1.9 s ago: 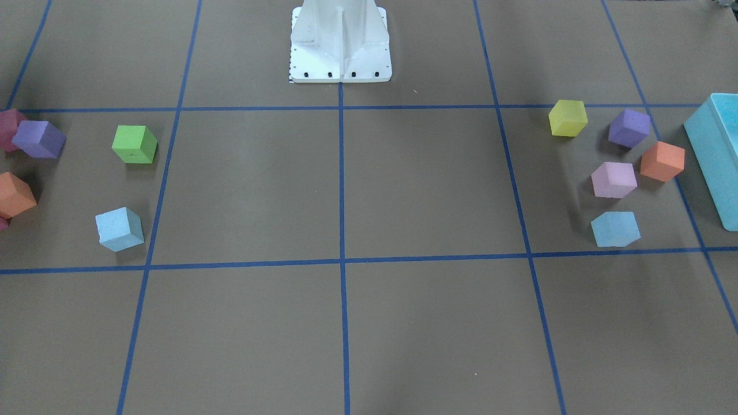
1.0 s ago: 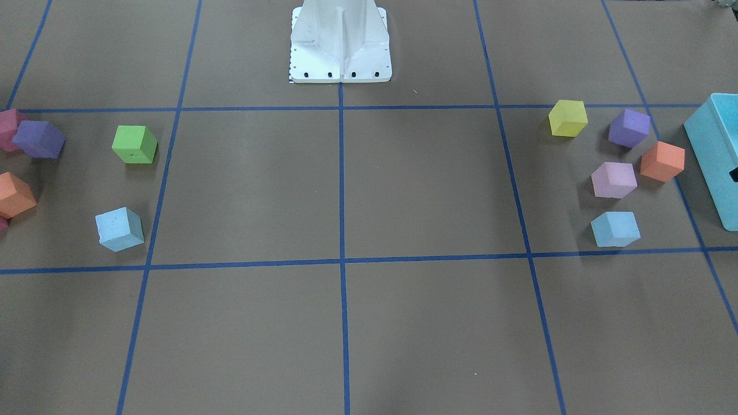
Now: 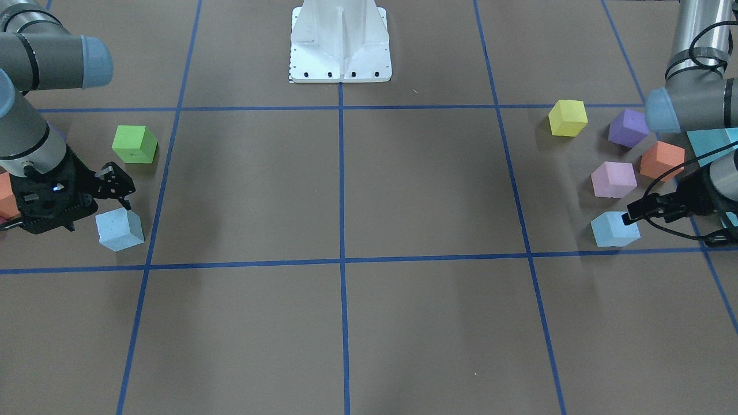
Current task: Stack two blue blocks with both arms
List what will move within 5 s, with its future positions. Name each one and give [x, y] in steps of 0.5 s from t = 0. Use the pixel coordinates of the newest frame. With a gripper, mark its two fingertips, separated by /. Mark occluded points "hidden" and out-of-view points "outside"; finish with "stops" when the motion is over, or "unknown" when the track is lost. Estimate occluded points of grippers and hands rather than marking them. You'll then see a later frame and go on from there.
light blue block: [120, 229] [120, 229] [120, 229] [120, 229] [120, 229] [120, 229] [120, 229] [121, 231] [133, 231] [164, 231] [186, 226]
robot's left gripper: [665, 220]/[626, 221] [655, 225]/[616, 226] [655, 226]/[615, 226] [655, 227]/[615, 227] [652, 228]/[613, 227] [651, 227]/[612, 227] [651, 227]/[612, 227] [652, 227]/[613, 227] [658, 230]/[617, 229] [652, 225]/[613, 226] [641, 223]/[604, 225]
robot's right gripper: [127, 208]/[75, 227] [154, 207]/[105, 222] [147, 207]/[99, 224] [140, 208]/[93, 224] [133, 218]/[87, 233] [131, 221]/[85, 235] [131, 223]/[86, 236] [134, 225]/[97, 235] [144, 232]/[118, 240] [172, 229]/[146, 237] [211, 218]/[184, 224]

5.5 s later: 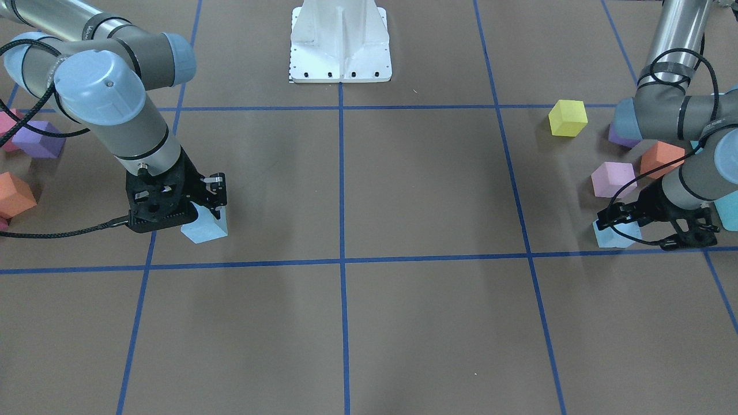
light blue block: [204, 221] [241, 219] [275, 217] [306, 216] [336, 215] [347, 214] stops
light blue block: [617, 231] [617, 231] [613, 231] [602, 231] [591, 231] [578, 233] [563, 237] [536, 239] [454, 233] [387, 226] [361, 216]
robot's left gripper: [638, 224]/[600, 226] [640, 224]/[602, 227] [635, 224]/[600, 227] [621, 226]/[595, 227] [608, 223]/[581, 224] [583, 227]/[556, 231] [576, 228]/[549, 233] [551, 229]/[523, 235] [463, 226]/[433, 229] [394, 217]/[364, 219] [368, 203]/[340, 205]
robot's right gripper: [217, 216]/[189, 222] [236, 213]/[209, 218] [300, 217]/[275, 220] [341, 214]/[316, 216] [355, 215]/[331, 216] [356, 212]/[334, 214] [363, 209]/[328, 211] [351, 214]/[308, 217] [250, 247]/[199, 251] [179, 266]/[125, 268] [169, 264]/[113, 269]

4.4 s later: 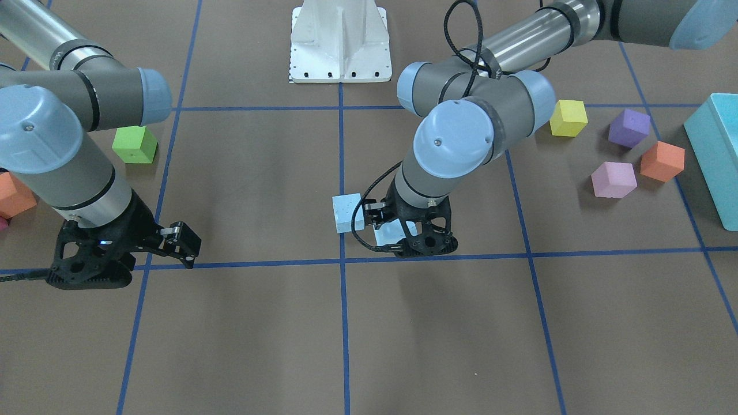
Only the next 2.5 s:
light blue block: [394, 228] [368, 218] [351, 211] [349, 207] stops
robot's left gripper: [409, 221]/[379, 223] [371, 206]/[342, 207] [367, 201]/[338, 203] [365, 196]/[334, 198] [367, 192]/[331, 194] [392, 189]/[346, 191]
robot's right gripper: [191, 264]/[137, 266] [171, 265]/[115, 269] [166, 265]/[110, 270] [165, 265]/[110, 270] [165, 266]/[109, 271] [144, 258]/[87, 263]

